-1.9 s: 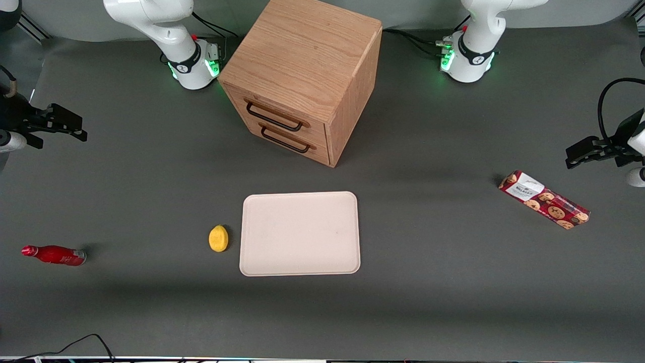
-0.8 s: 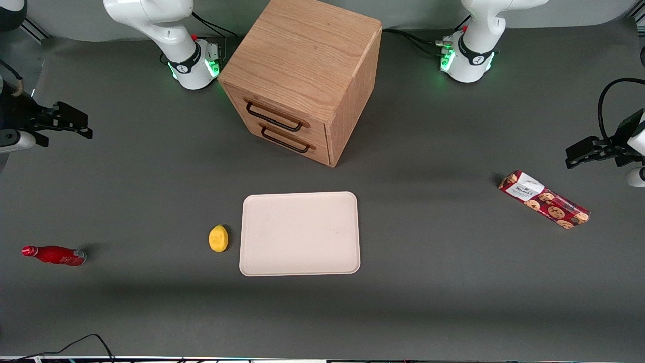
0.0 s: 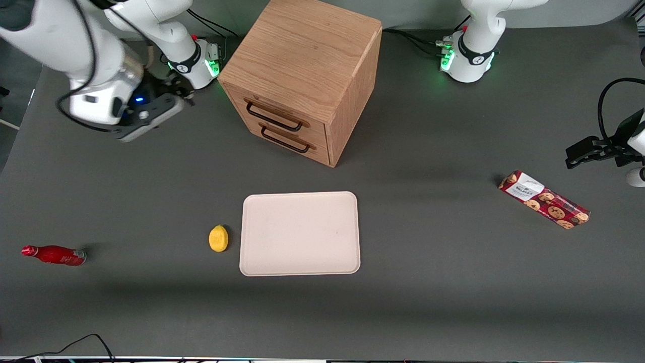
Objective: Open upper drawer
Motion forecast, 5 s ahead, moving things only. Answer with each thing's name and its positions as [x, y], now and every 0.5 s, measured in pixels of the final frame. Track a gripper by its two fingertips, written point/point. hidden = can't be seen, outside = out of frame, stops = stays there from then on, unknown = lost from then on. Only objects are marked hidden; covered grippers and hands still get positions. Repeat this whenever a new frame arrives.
gripper: [157, 124]/[191, 103] [208, 119]/[236, 94] [234, 131]/[260, 105] [244, 143]/[265, 117] [251, 144]/[271, 120] [257, 144]/[275, 119] [262, 141]/[279, 117] [263, 143]/[280, 120] [265, 144]/[282, 121] [265, 145]/[282, 122] [260, 152]/[278, 129]

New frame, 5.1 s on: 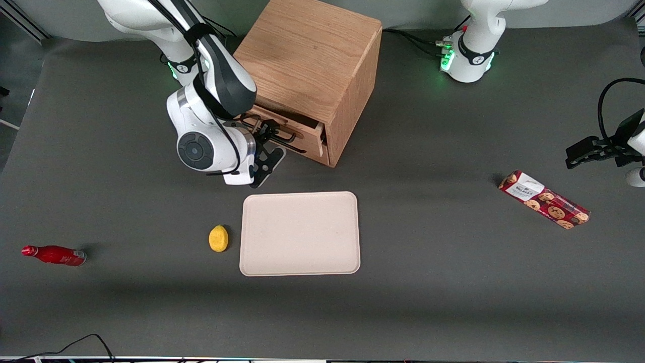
upper wooden drawer with black handle: [288, 94] [285, 101] [280, 109] [275, 117] [271, 126] [267, 133] [263, 139] [261, 144] [259, 146] stops
gripper: [257, 154]/[275, 132] [253, 162]/[270, 139] [246, 172]/[263, 149] [240, 182]/[257, 158] [235, 191]/[252, 168] [230, 200]/[247, 177] [224, 207]/[241, 184] [217, 213]/[233, 189] [215, 215]/[231, 191] [218, 219]/[234, 195] [220, 222]/[236, 198]

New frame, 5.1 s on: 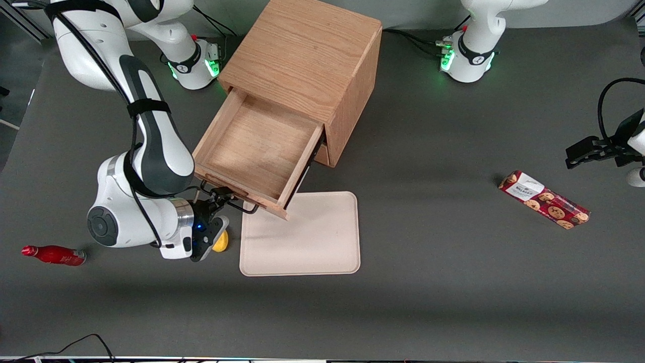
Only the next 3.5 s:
gripper: [219, 224]/[236, 199] [216, 229]/[232, 204] [213, 233]/[229, 207] [194, 223]/[213, 191] [141, 170]/[176, 155] [75, 153]/[113, 143] [62, 158]/[100, 151] unknown

